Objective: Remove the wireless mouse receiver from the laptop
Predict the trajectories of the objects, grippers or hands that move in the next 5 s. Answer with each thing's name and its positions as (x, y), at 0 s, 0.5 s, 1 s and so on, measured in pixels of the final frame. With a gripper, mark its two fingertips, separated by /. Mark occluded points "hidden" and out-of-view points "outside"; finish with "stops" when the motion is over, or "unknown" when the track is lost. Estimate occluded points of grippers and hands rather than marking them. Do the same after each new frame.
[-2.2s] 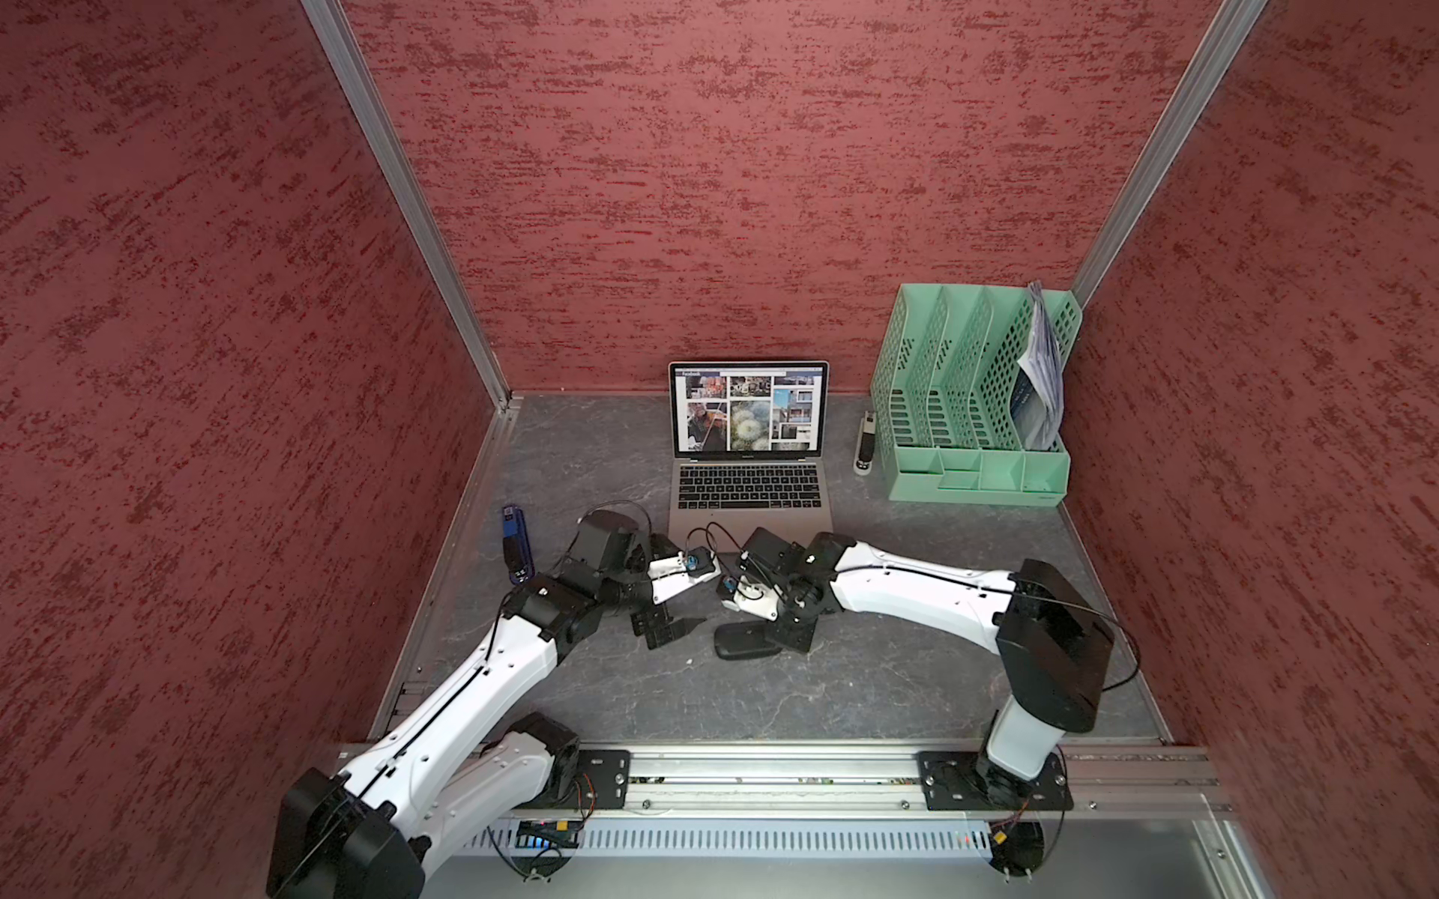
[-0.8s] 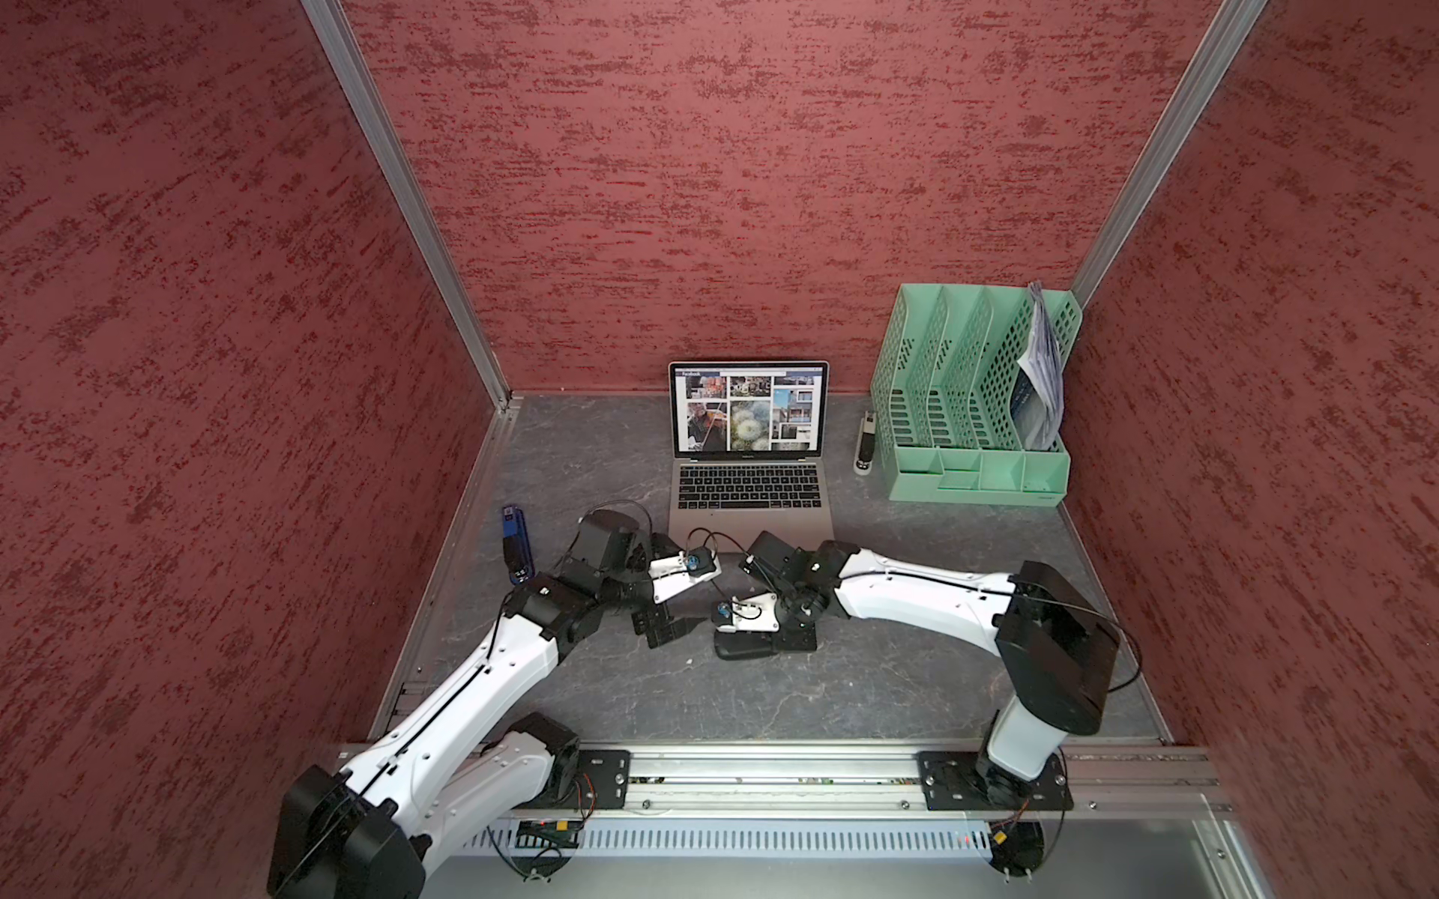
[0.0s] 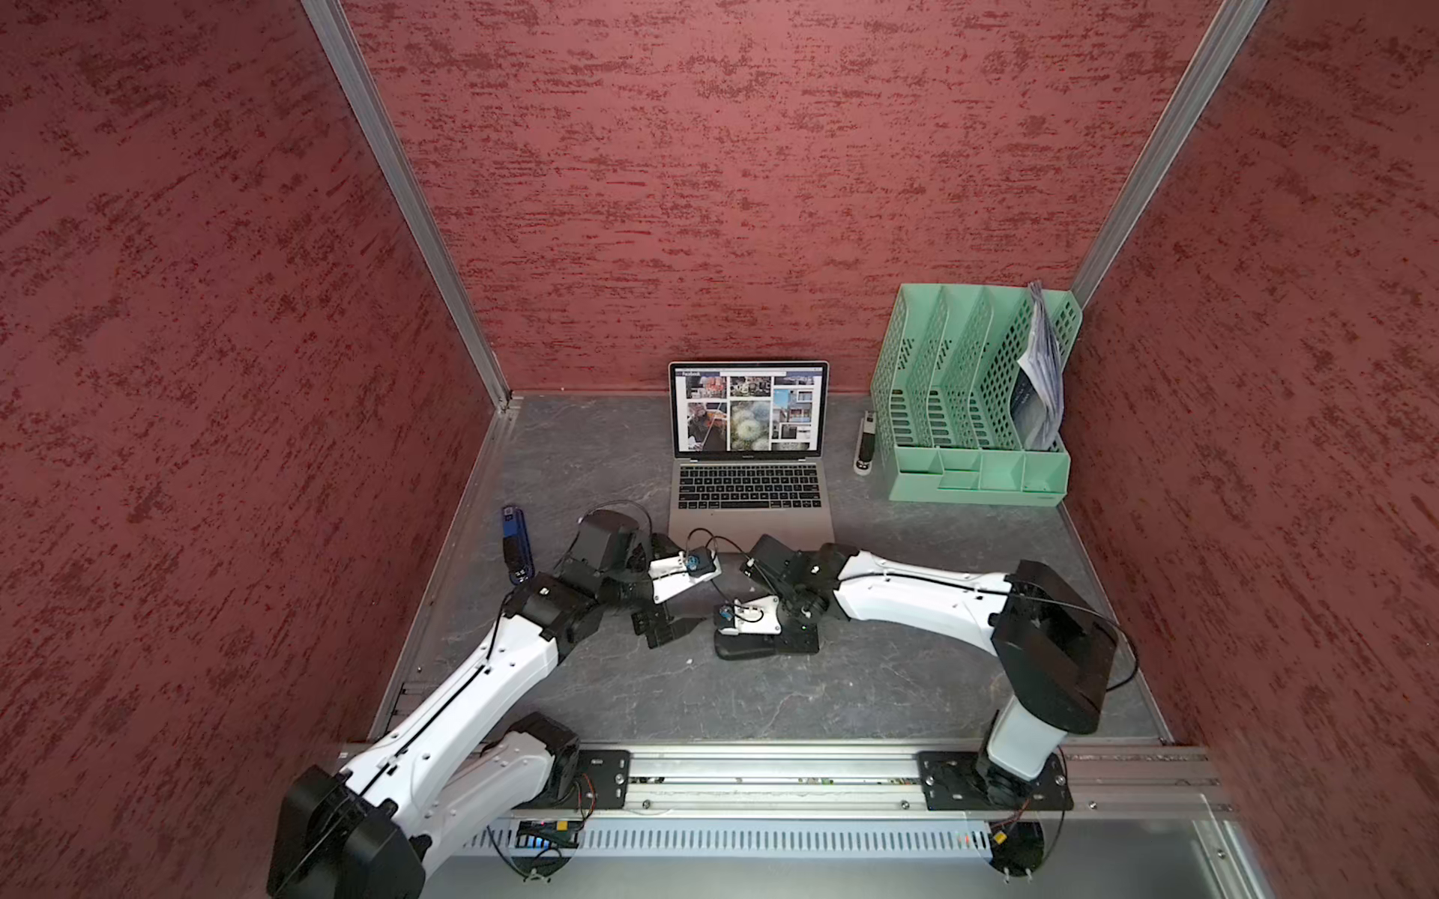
robot's right gripper: (778, 640)/(777, 631) (780, 637)/(779, 628) (780, 636)/(780, 627) (780, 636)/(780, 627) (780, 638)/(780, 629) (781, 640)/(780, 631) (781, 640)/(780, 631) (781, 643)/(780, 628) (782, 642)/(781, 623) (787, 599)/(787, 597) (770, 630)/(771, 628)

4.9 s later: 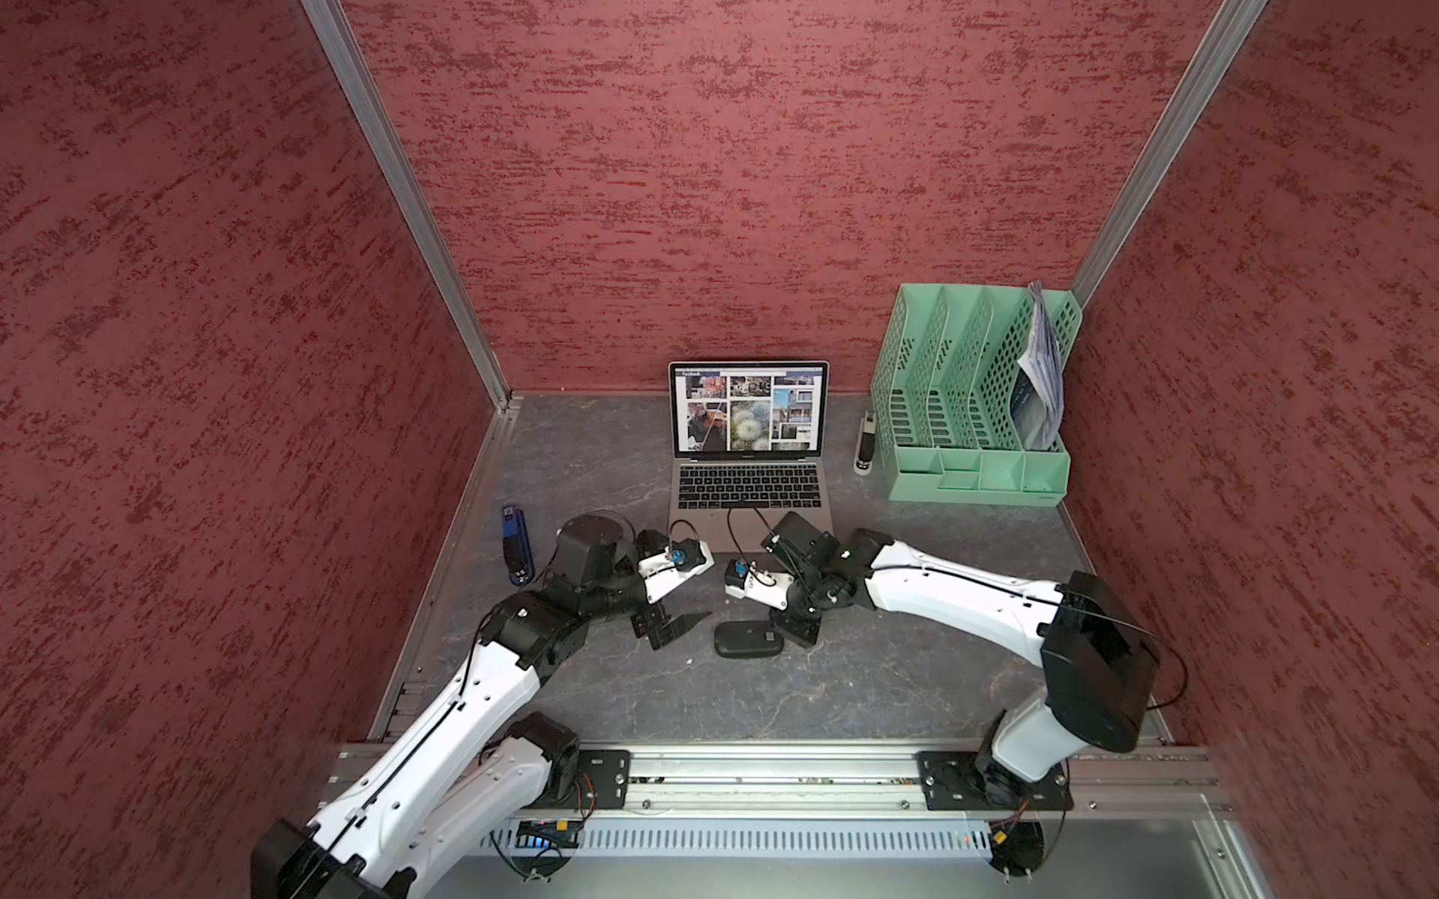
robot's left gripper: (687, 551)/(710, 612) (699, 577)/(719, 637) (696, 576)/(717, 637) (696, 576)/(717, 636) (695, 575)/(716, 635) (695, 575)/(716, 635) (695, 576)/(716, 636) (693, 576)/(712, 637) (739, 620)/(744, 683) (729, 614)/(751, 666) (708, 617)/(723, 677)
robot's right gripper: (773, 627)/(773, 625) (768, 639)/(769, 638) (768, 643)/(769, 641) (764, 640)/(765, 638) (766, 638)/(766, 636) (770, 634)/(770, 632) (770, 634)/(771, 633) (770, 624)/(771, 622) (809, 548)/(810, 547) (818, 552)/(829, 541) (815, 559)/(832, 542)

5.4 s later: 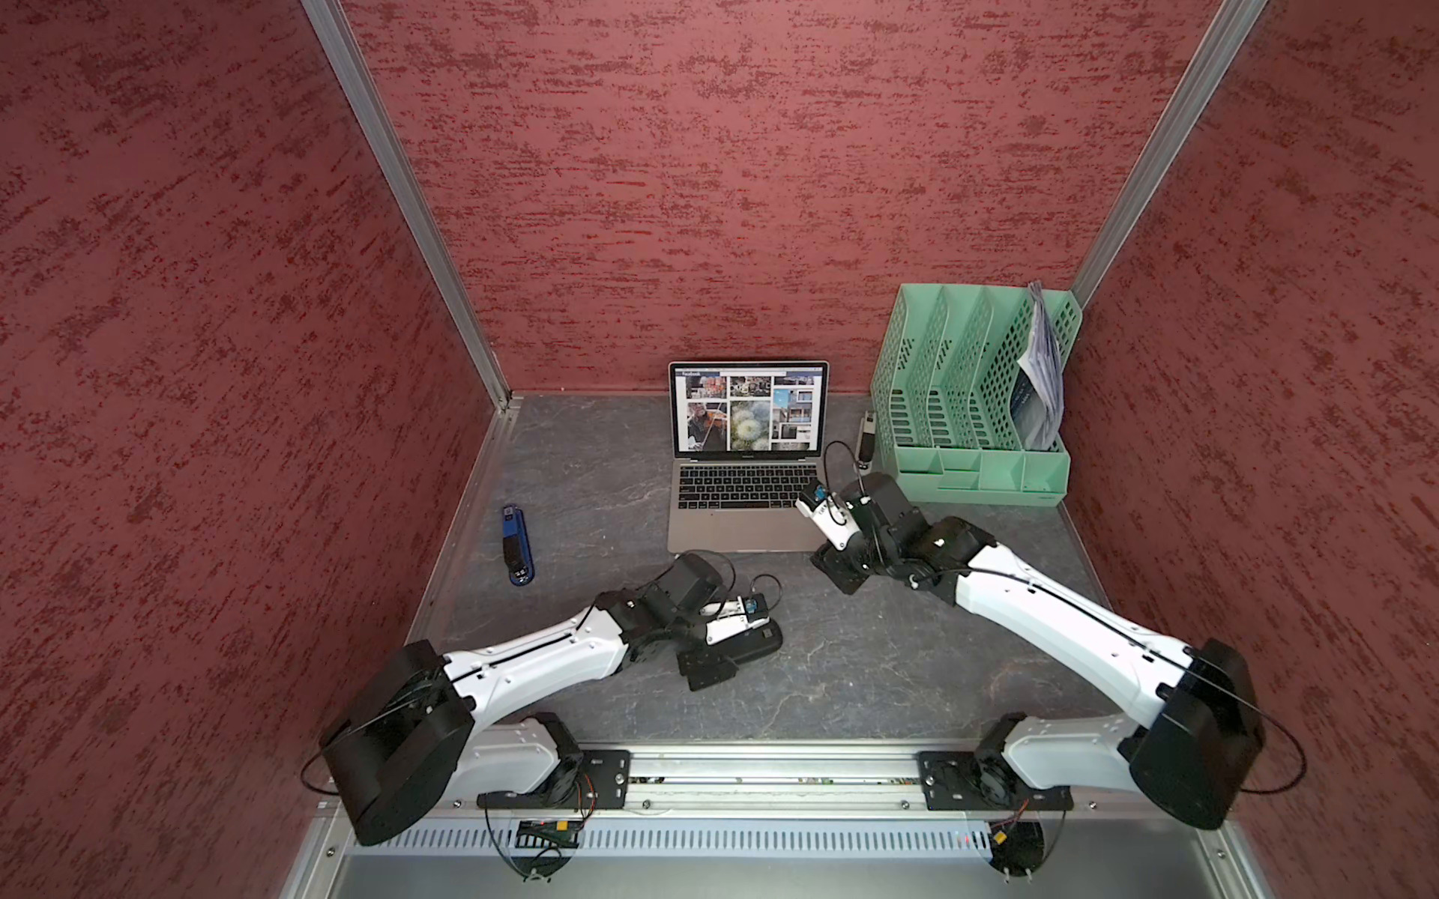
black wireless mouse: (751, 643) (752, 643) (753, 643) (753, 643) (754, 643) (755, 643) (756, 645) (761, 643) (770, 629) (785, 608) (785, 605)
robot's left gripper: (720, 611)/(735, 670) (723, 605)/(740, 666) (727, 618)/(753, 673) (734, 611)/(762, 664) (737, 623)/(760, 673) (746, 629)/(763, 668) (749, 631)/(770, 678) (748, 620)/(776, 660) (763, 615)/(785, 647) (783, 582)/(805, 621) (760, 576)/(787, 624)

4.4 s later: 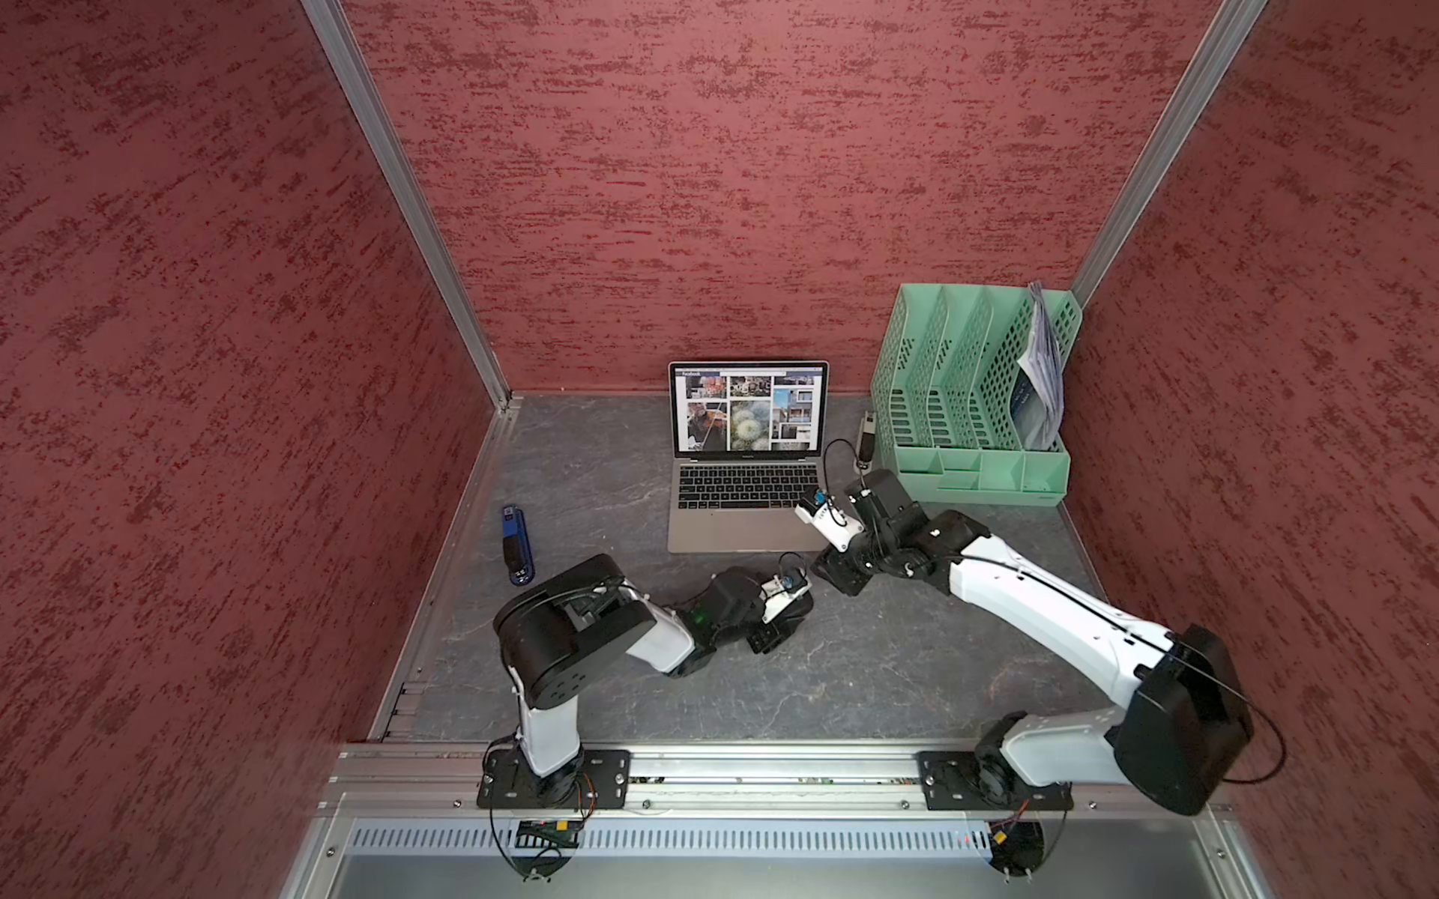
robot's right gripper: (814, 570)/(829, 552) (816, 567)/(831, 550) (815, 572)/(830, 555) (814, 576)/(829, 559) (812, 591)/(822, 577) (808, 586)/(817, 572) (809, 585)/(814, 576) (810, 587)/(810, 586) (808, 598)/(808, 597) stops

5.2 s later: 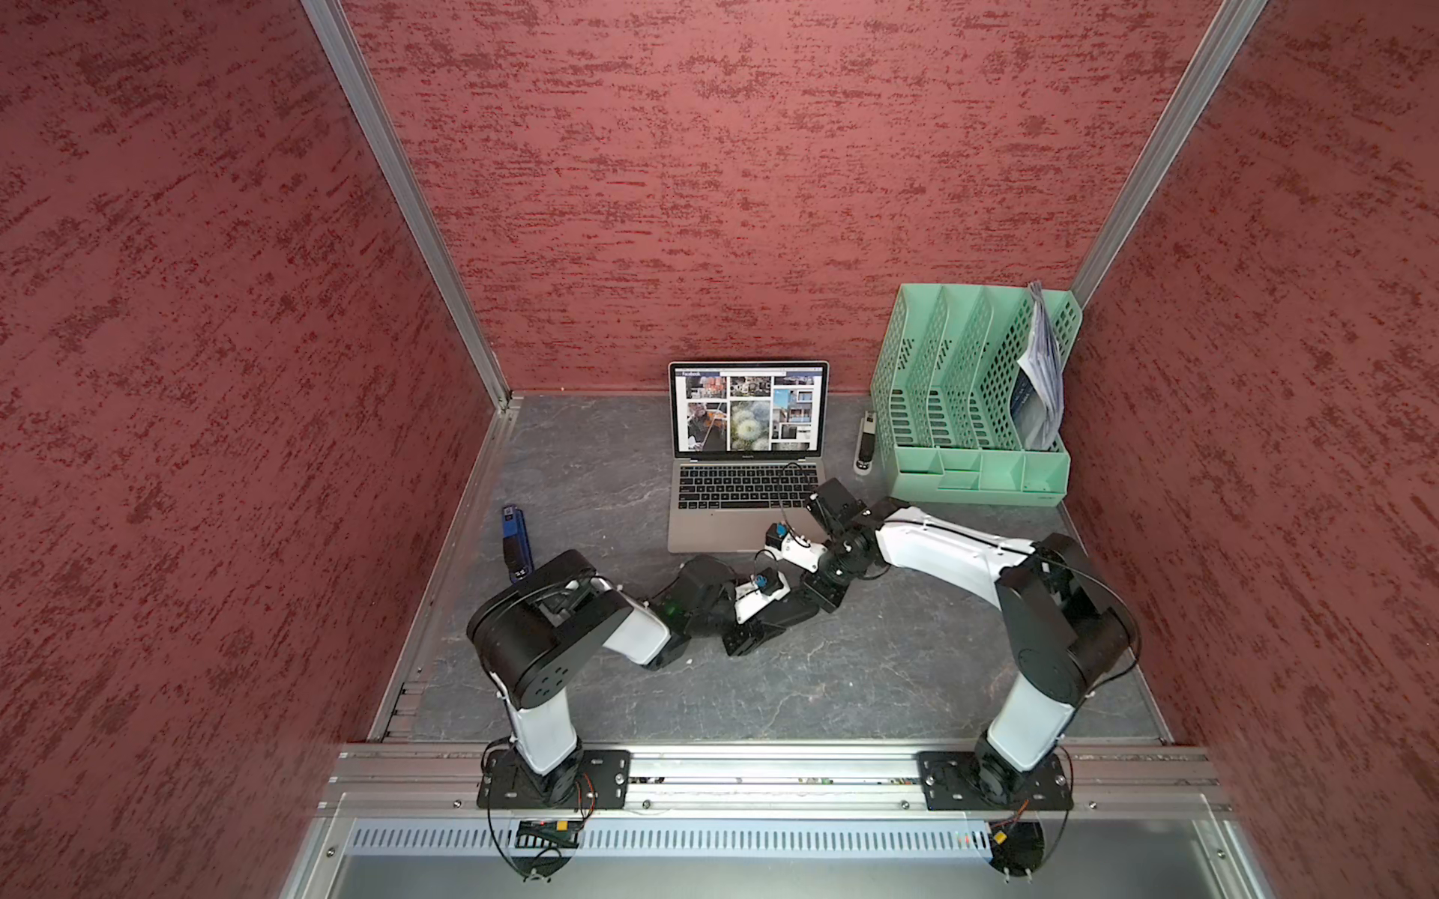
robot's left gripper: (770, 601)/(782, 631) (770, 601)/(783, 631) (770, 602)/(782, 633) (773, 615)/(780, 648) (773, 598)/(780, 628) (778, 603)/(784, 629) (782, 605)/(786, 628) (785, 607)/(788, 629) (784, 606)/(787, 628) (782, 601)/(787, 636) (749, 552)/(765, 595)
robot's right gripper: (802, 600)/(802, 599) (801, 599)/(801, 598) (821, 545)/(825, 540) (836, 562)/(868, 528) (854, 628)/(869, 575) (842, 631)/(836, 579) (814, 637)/(804, 591) (806, 626)/(799, 590) (807, 618)/(803, 598) (807, 620)/(803, 603) (813, 627)/(811, 610)

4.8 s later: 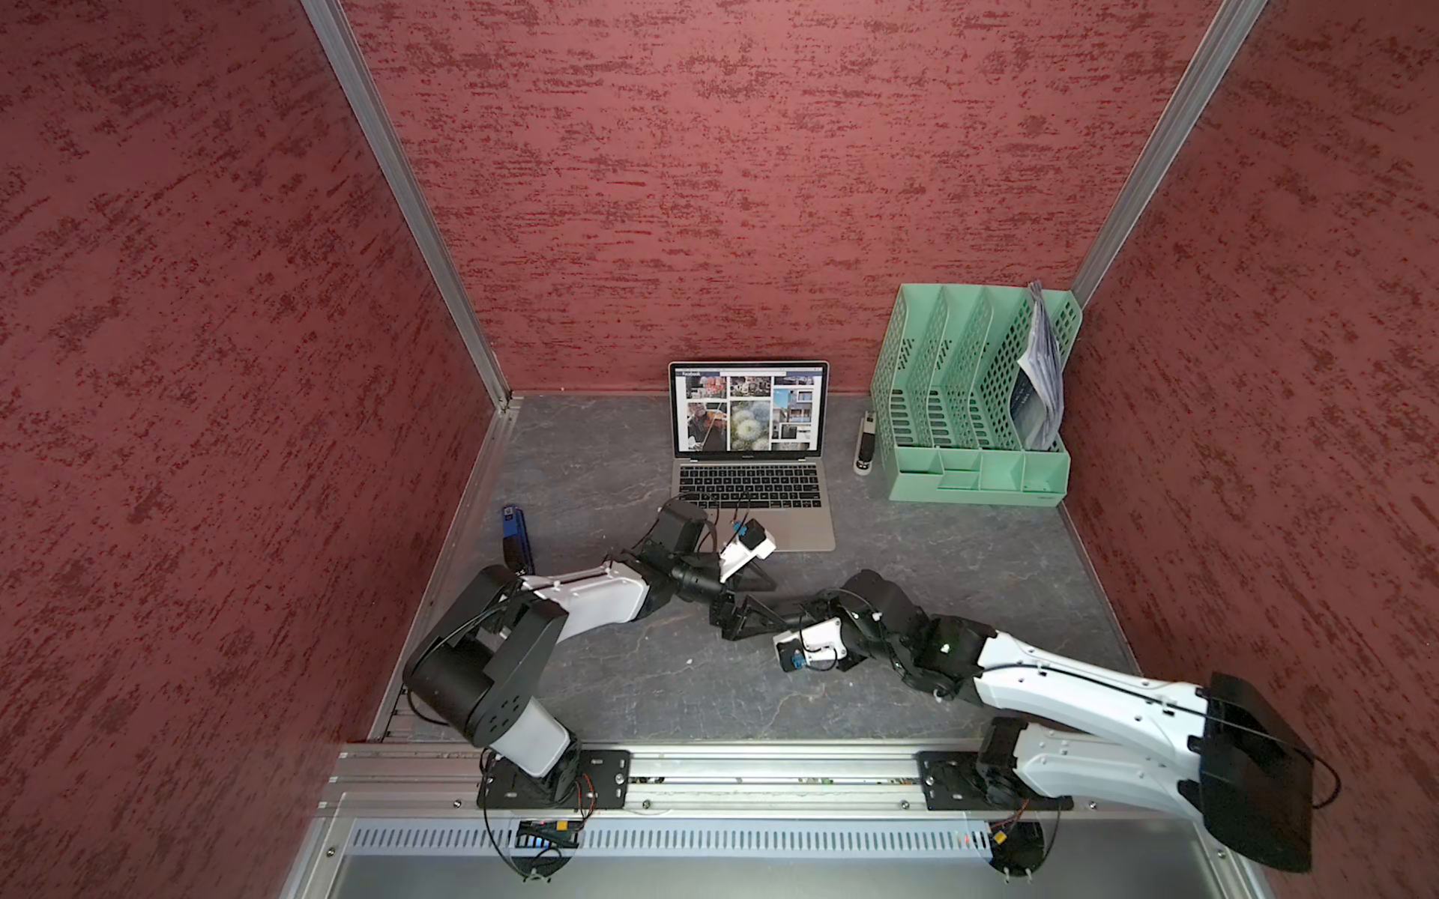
black wireless mouse: (791, 614) (827, 602) (850, 530) (848, 533) (856, 522) (863, 524) (864, 527) stops
robot's left gripper: (776, 587)/(783, 626) (714, 511)/(745, 556) (684, 498)/(726, 539) (672, 505)/(717, 541) (674, 511)/(719, 545) (676, 515)/(720, 548) (678, 516)/(722, 550) (679, 516)/(722, 550) (681, 517)/(723, 552) (680, 516)/(723, 551) (661, 495)/(711, 523)
robot's right gripper: (807, 621)/(804, 604) (824, 613)/(829, 596) (845, 543)/(856, 541) (847, 536)/(854, 540) (852, 524)/(861, 528) (859, 529)/(868, 533) (854, 535)/(865, 539) (854, 536)/(864, 539) (853, 537)/(876, 543) (859, 529)/(898, 534) (870, 498)/(922, 493)

